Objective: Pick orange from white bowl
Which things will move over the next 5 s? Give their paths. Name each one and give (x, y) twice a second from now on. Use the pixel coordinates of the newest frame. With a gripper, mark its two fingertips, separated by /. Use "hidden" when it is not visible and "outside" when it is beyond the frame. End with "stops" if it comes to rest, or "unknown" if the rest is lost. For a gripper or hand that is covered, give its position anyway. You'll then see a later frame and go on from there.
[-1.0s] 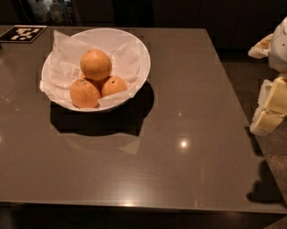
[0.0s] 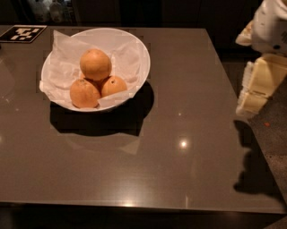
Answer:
robot gripper: (243, 114)/(237, 42) (229, 101)/(223, 31) (204, 84)/(198, 17) (180, 72)/(175, 8) (168, 73)/(163, 11) (156, 74)/(151, 15) (140, 74)/(136, 17) (122, 75)/(120, 20) (107, 77)/(106, 24) (102, 78)/(102, 27) (99, 79)/(99, 29)

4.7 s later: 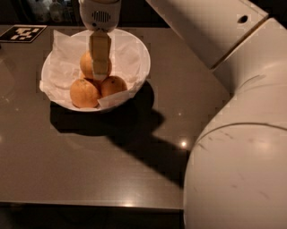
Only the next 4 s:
orange: (96, 65) (96, 65) (96, 65) (96, 65) (95, 65) (97, 62) (99, 60) (109, 61) (122, 65)
robot gripper: (100, 79)/(100, 28) (98, 79)/(98, 30) (96, 80)/(96, 32) (96, 80)/(96, 40) (95, 78)/(95, 53) (98, 76)/(97, 50) (100, 74)/(99, 47) (112, 79)/(107, 45) (126, 87)/(117, 47)

